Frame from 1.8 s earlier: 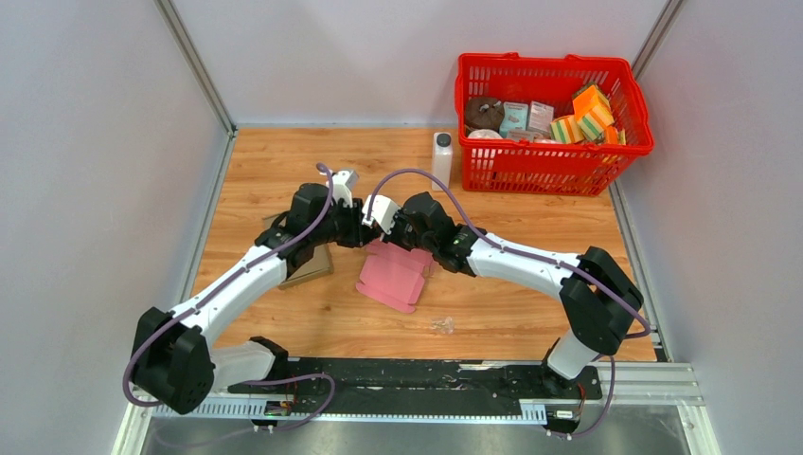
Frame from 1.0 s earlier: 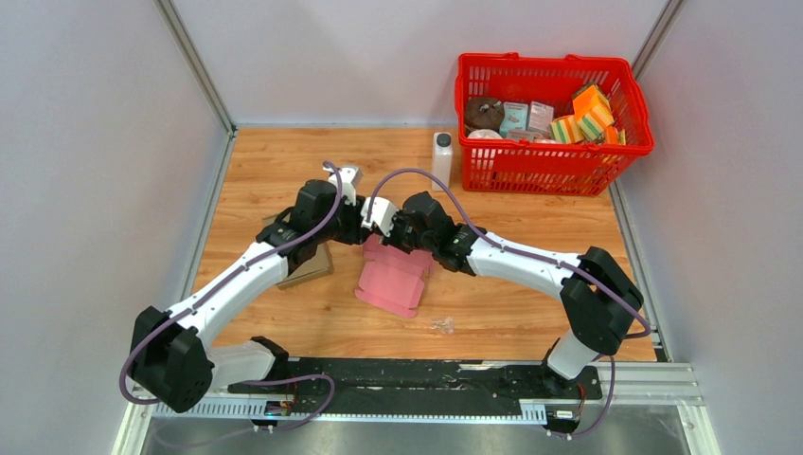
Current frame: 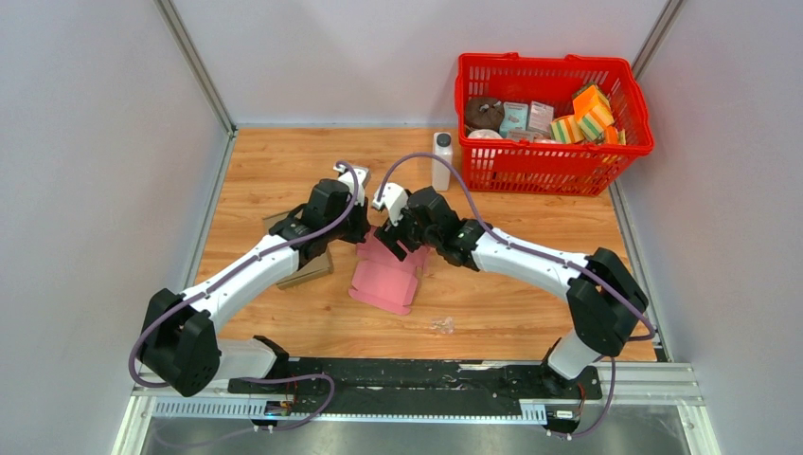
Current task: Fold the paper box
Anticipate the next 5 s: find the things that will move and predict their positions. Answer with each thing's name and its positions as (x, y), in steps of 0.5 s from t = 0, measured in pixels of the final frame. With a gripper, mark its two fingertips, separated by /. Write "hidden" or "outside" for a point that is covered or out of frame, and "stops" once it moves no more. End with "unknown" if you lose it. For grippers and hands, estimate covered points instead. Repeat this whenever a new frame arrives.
pink paper box: (390, 271) (386, 268) (384, 264) (386, 257) (392, 257) (402, 255) (404, 248) (404, 245) (402, 244) (403, 246) (406, 250)
robot's left gripper: (370, 227)/(370, 227) (364, 229)/(364, 229) (359, 220)/(359, 220) (360, 220)/(360, 220) (362, 221)/(362, 221) (347, 238)/(367, 240) (350, 244)/(367, 245) (361, 234)/(382, 235) (361, 240)/(361, 240) (362, 248)/(379, 249) (363, 233)/(375, 233)
robot's right gripper: (386, 243)/(402, 219) (388, 205)/(410, 226) (392, 220)/(398, 237) (396, 213)/(398, 221) (396, 212)/(396, 212) (406, 214)/(406, 214) (411, 209)/(411, 209) (411, 208)/(411, 208) (412, 207)/(412, 207) (411, 209)/(411, 209) (410, 215)/(410, 215)

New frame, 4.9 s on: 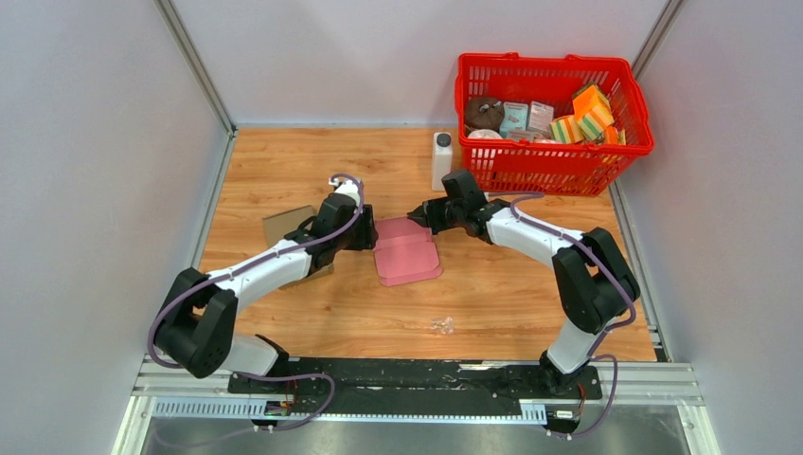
robot's left gripper: (361, 234)/(376, 234) (364, 238)/(369, 239) (365, 240)/(365, 240) (382, 244)/(382, 244) (390, 243)/(393, 243) (368, 245)/(370, 245) (366, 256)/(376, 258) (376, 251)/(385, 253) (375, 250)/(383, 251) (377, 240)/(377, 240) (375, 241)/(375, 241)
robot's right gripper: (410, 214)/(410, 214) (407, 216)/(407, 216) (409, 220)/(409, 220) (413, 219)/(413, 219) (415, 220)/(415, 220) (409, 228)/(409, 228) (411, 229)/(411, 229) (411, 229)/(411, 229) (410, 230)/(410, 230) (410, 230)/(410, 230) (414, 215)/(434, 228)

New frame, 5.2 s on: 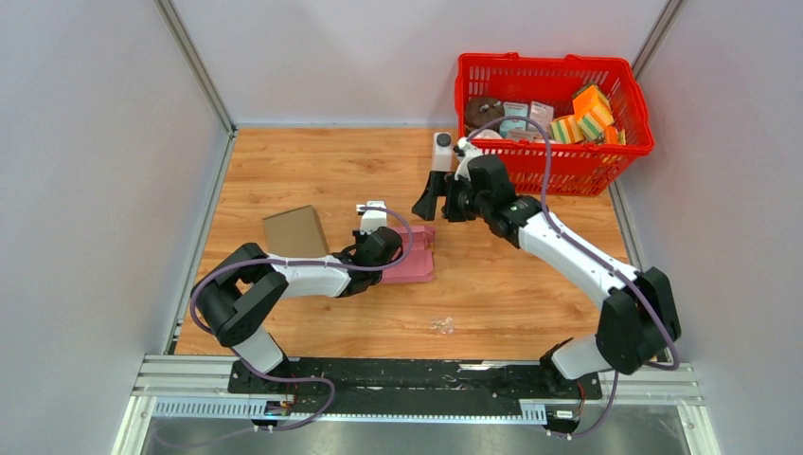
robot's right gripper: (415, 209)/(443, 209) (449, 235)/(456, 234) (428, 242)/(437, 239) (431, 246)/(444, 240) (452, 234)/(458, 232) (426, 243)/(431, 241) (443, 255)/(463, 247) (420, 248)/(436, 235) (420, 256)/(433, 242) (424, 255)/(430, 248) (415, 249)/(422, 243)

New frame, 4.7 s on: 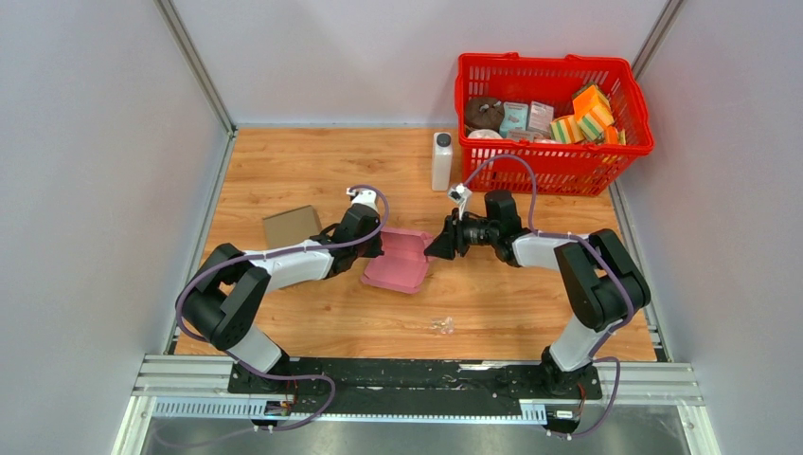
robot's left gripper: (380, 243)/(380, 243) (376, 243)/(376, 243) (370, 244)/(370, 244) (368, 249)/(368, 249) (367, 250)/(367, 250) stops
robot's right gripper: (424, 251)/(428, 246) (411, 254)/(422, 245) (405, 256)/(421, 249) (408, 246)/(420, 246) (398, 250)/(418, 250) (411, 262)/(431, 250) (416, 251)/(421, 246) (409, 248)/(415, 242) (409, 242)/(414, 239) (407, 232)/(407, 232) (410, 241)/(413, 240)

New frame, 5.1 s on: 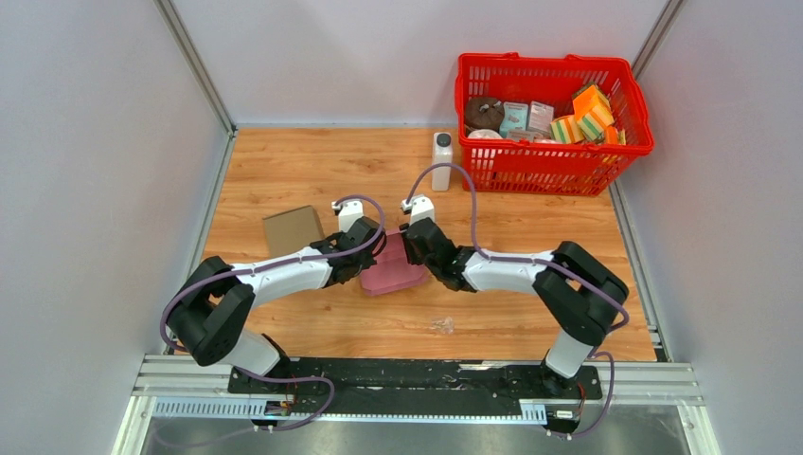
pink paper box: (391, 264) (390, 262) (391, 260) (394, 257) (390, 259) (388, 260) (389, 258) (393, 256) (395, 254) (406, 237) (407, 254)
robot's left gripper: (361, 253)/(361, 253) (361, 253)/(361, 253) (361, 254)/(361, 254) (362, 254)/(362, 254) (360, 255)/(360, 255) (362, 256)/(362, 256) (363, 255)/(363, 255) (365, 256)/(365, 256) (351, 276)/(368, 269) (344, 260)/(363, 257) (343, 262)/(362, 256)
robot's right gripper: (408, 243)/(417, 239) (411, 260)/(435, 256) (407, 246)/(419, 239) (406, 234)/(407, 234) (407, 234)/(407, 234) (408, 234)/(408, 234) (411, 234)/(446, 227) (404, 275)/(425, 281) (411, 260)/(411, 260) (431, 225)/(431, 225) (412, 235)/(426, 214)

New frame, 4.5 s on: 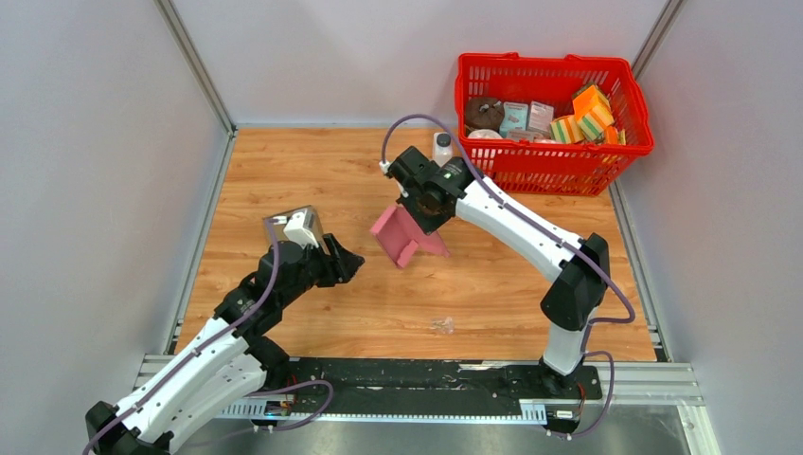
pink paper box: (406, 236) (407, 253) (402, 250) (400, 250) (398, 250) (398, 250) (397, 253) (395, 256) stops
robot's left gripper: (344, 260)/(363, 257) (342, 262)/(362, 257) (356, 254)/(373, 252) (367, 257)/(377, 257) (369, 254)/(375, 254) (369, 257)/(375, 257) (370, 258)/(376, 258) (359, 263)/(369, 263) (354, 260)/(368, 258) (358, 268)/(369, 268) (356, 268)/(368, 267)
robot's right gripper: (432, 226)/(432, 226) (409, 235)/(426, 211) (434, 262)/(458, 259) (418, 269)/(432, 270) (417, 257)/(427, 258) (421, 261)/(431, 262) (424, 264)/(424, 264) (419, 262)/(424, 261) (409, 261)/(425, 258) (416, 264)/(424, 262) (415, 256)/(415, 256)

